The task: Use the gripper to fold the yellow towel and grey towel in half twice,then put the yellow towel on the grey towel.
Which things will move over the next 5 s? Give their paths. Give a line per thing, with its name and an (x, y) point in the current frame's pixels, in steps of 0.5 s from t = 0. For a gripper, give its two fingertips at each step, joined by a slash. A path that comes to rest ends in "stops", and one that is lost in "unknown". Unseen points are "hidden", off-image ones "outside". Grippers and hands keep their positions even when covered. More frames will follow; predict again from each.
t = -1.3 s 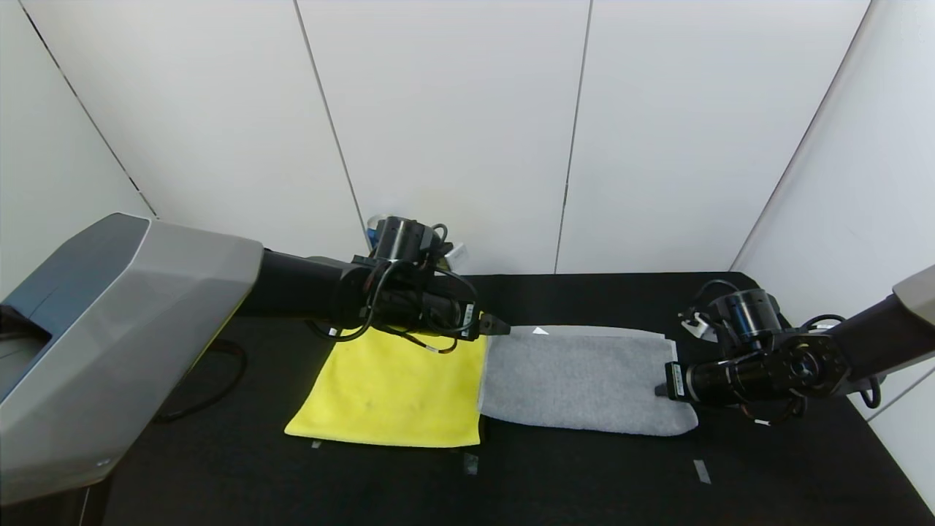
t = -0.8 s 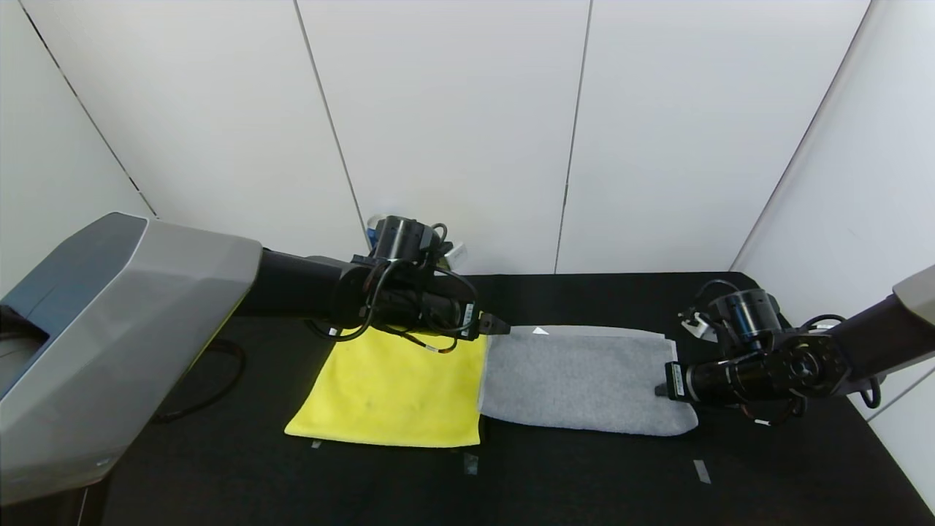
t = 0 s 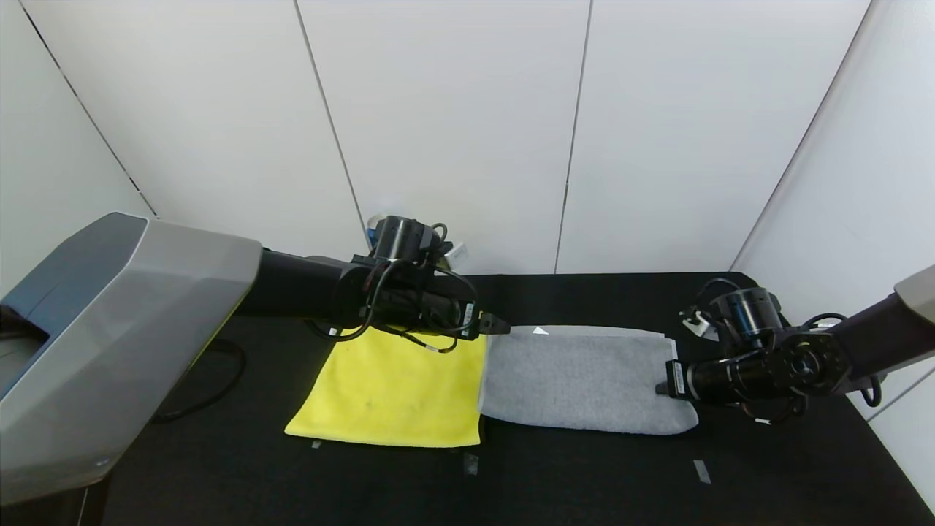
grey towel with orange stripes: (584, 380) (599, 377) (614, 374) (621, 371) (600, 369) (584, 368) (578, 369) stops
robot's left gripper: (458, 322)/(506, 329) (458, 322)/(506, 330) (458, 321)/(506, 329) (457, 318)/(506, 326) (457, 315)/(506, 322) (457, 314)/(506, 321) (457, 314)/(505, 321) (457, 314)/(506, 321) (456, 314)/(505, 320) (456, 312)/(505, 317) (415, 308)/(465, 310)
robot's right gripper: (663, 392)/(667, 392) (684, 376)/(688, 377) (708, 358)/(712, 359) (682, 358)/(686, 359) (630, 344)/(634, 345) (581, 361)/(585, 362) (558, 364)/(562, 364) (548, 377)/(560, 378) (538, 370)/(574, 372) (567, 343)/(612, 350) (532, 350)/(582, 351)

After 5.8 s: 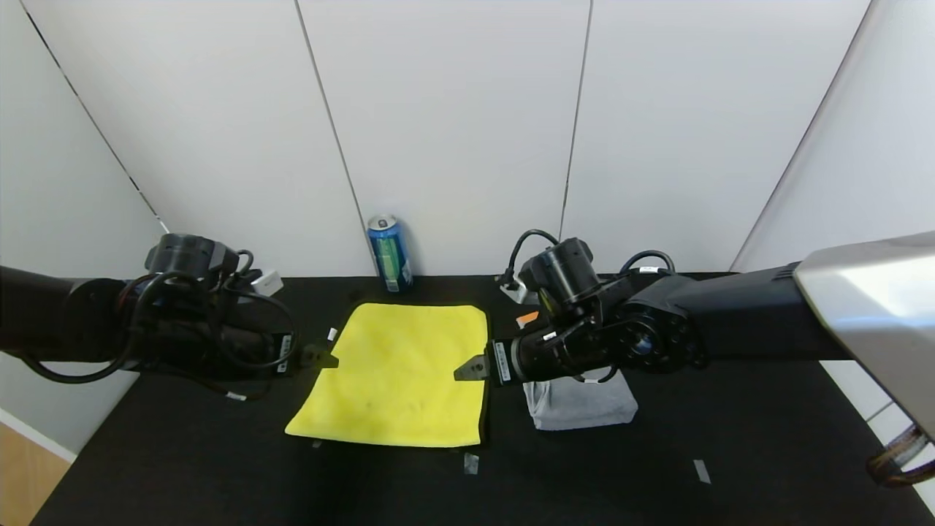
robot's left gripper: (274, 368)/(334, 366) (265, 407)/(321, 398) (258, 418)/(311, 409) (272, 426)/(322, 420) (282, 432)/(329, 428) (291, 423)/(337, 420) (291, 418)/(337, 416) (300, 416)/(327, 415) (312, 416)/(315, 416) stops
robot's right gripper: (463, 374)/(517, 368) (452, 389)/(506, 383) (447, 407)/(501, 400) (445, 413)/(500, 406) (447, 412)/(501, 407) (448, 414)/(503, 409) (448, 418)/(503, 412) (448, 419)/(503, 413) (448, 420)/(503, 415) (445, 425)/(500, 418) (433, 438)/(489, 429)

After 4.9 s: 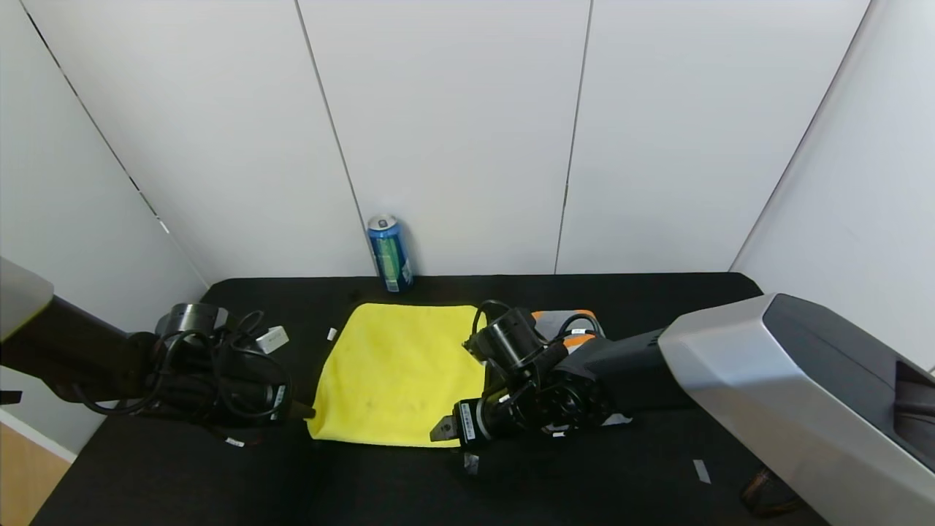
yellow towel: (400, 377) (400, 377) (400, 377) (400, 376) (400, 376) (396, 383) (393, 391) (390, 397) (392, 380) stops
robot's left gripper: (309, 417)/(311, 417) (308, 417)/(311, 417) (308, 417)/(310, 417) (308, 418)/(310, 418) (304, 416)/(307, 416) (289, 415)/(292, 415) (265, 421)/(268, 421) (256, 414)/(259, 415) (270, 373)/(272, 373) (298, 373)/(300, 373) (308, 359)/(310, 359)
robot's right gripper: (437, 436)/(493, 427) (427, 441)/(483, 430) (445, 441)/(472, 436) (460, 438)/(463, 438) (462, 438)/(465, 437) (465, 448)/(469, 447) (471, 467)/(474, 465) (467, 458)/(471, 457) (464, 409)/(467, 408) (461, 389)/(464, 389) (461, 371)/(464, 371)

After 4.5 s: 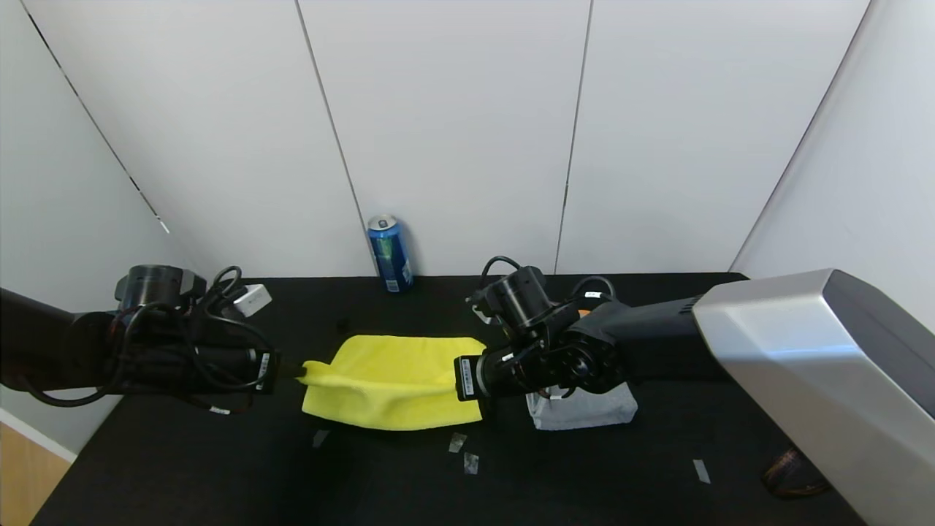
robot's left gripper: (299, 374)/(301, 374) (308, 357)/(311, 357) (315, 346)/(318, 346) (304, 342)/(331, 343) (294, 337)/(332, 338) (290, 334)/(332, 335) (286, 331)/(330, 332) (282, 329)/(327, 329) stops
robot's right gripper: (461, 388)/(464, 388) (461, 370)/(464, 370) (459, 358)/(473, 358) (449, 355)/(486, 355) (453, 365)/(498, 364) (452, 381)/(500, 380) (445, 383)/(494, 381) (445, 385)/(491, 383) (463, 388)/(472, 388) (472, 381)/(477, 381) (508, 372)/(512, 373)

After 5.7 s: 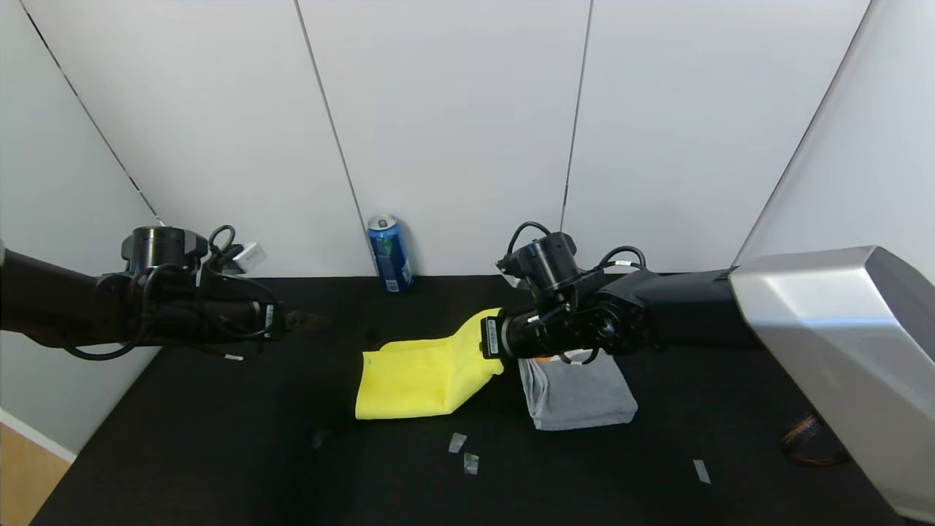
yellow towel: (430, 373) (413, 374) (407, 376) stops
robot's left gripper: (278, 324)/(324, 324) (278, 323)/(324, 323) (278, 323)/(324, 324) (280, 324)/(326, 325) (281, 325)/(327, 326) (281, 325)/(327, 326) (298, 338)/(343, 338) (325, 354)/(369, 348) (328, 379)/(373, 364) (343, 387)/(387, 373) (347, 389)/(392, 376)
robot's right gripper: (485, 349)/(490, 349) (444, 359)/(448, 358) (415, 373)/(420, 371) (397, 383)/(401, 381) (392, 388)/(409, 383) (366, 379)/(406, 367) (406, 355)/(451, 346) (434, 363)/(480, 356) (420, 366)/(467, 362) (400, 385)/(450, 379) (403, 393)/(452, 387)

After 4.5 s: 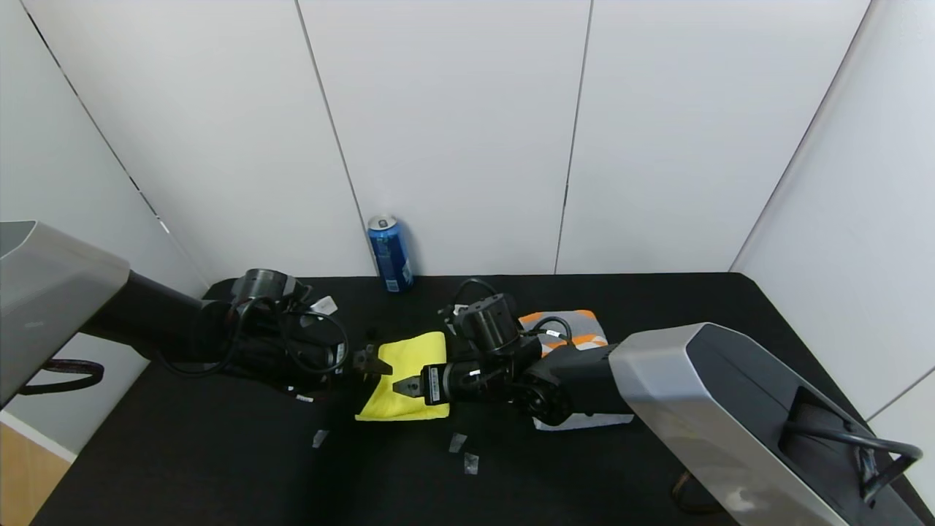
yellow towel: (405, 378) (405, 378) (405, 378) (405, 378) (405, 380) (413, 372) (425, 361) (440, 351) (509, 353) (565, 354) (579, 352)
robot's left gripper: (343, 387)/(388, 373) (348, 390)/(392, 376) (353, 393)/(397, 380) (365, 395)/(397, 387) (378, 393)/(383, 392) (378, 392)/(383, 391) (380, 374)/(385, 373) (417, 361)/(423, 360) (476, 368)/(483, 369) (532, 371)/(539, 372) (551, 373)/(558, 374)
robot's right gripper: (400, 385)/(450, 380) (403, 393)/(452, 387) (401, 396)/(450, 389) (401, 399)/(450, 392) (420, 399)/(434, 397) (423, 394)/(426, 394) (427, 378)/(431, 377) (461, 357)/(465, 357) (535, 357)/(539, 356) (597, 355)/(601, 355) (610, 352)/(613, 352)

